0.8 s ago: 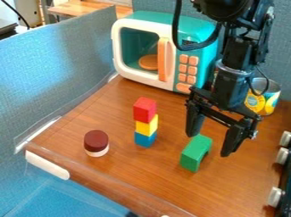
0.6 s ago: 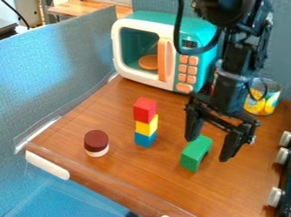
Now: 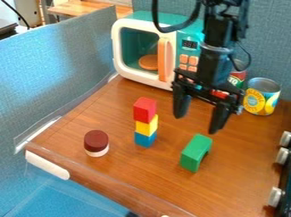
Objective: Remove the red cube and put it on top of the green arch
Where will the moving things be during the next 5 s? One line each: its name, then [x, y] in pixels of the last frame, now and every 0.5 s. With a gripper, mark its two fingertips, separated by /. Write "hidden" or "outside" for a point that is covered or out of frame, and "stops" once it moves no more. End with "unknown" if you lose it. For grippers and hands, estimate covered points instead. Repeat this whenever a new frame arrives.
red cube: [145, 110] [145, 110] [145, 110] [145, 110] [145, 110] [145, 110] [144, 110] [151, 110] [173, 114] [193, 123] [201, 131]
black robot gripper: [178, 117]/[212, 133] [150, 103]/[183, 115] [140, 101]/[172, 111] [131, 100]/[162, 107] [127, 104]/[157, 111] [126, 109]/[155, 116] [130, 111]/[151, 116] [137, 110]/[157, 116] [159, 113]/[180, 121] [179, 123]/[200, 131] [186, 131]/[208, 139]

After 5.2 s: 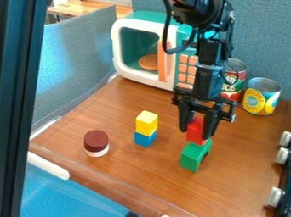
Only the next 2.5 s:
red cube: [198, 131] [195, 136] [197, 137] stops
black robot gripper: [183, 131]/[205, 139] [181, 136]/[202, 144] [182, 137]/[203, 145] [176, 129]/[200, 138] [166, 117]/[193, 127] [155, 104]/[186, 116]

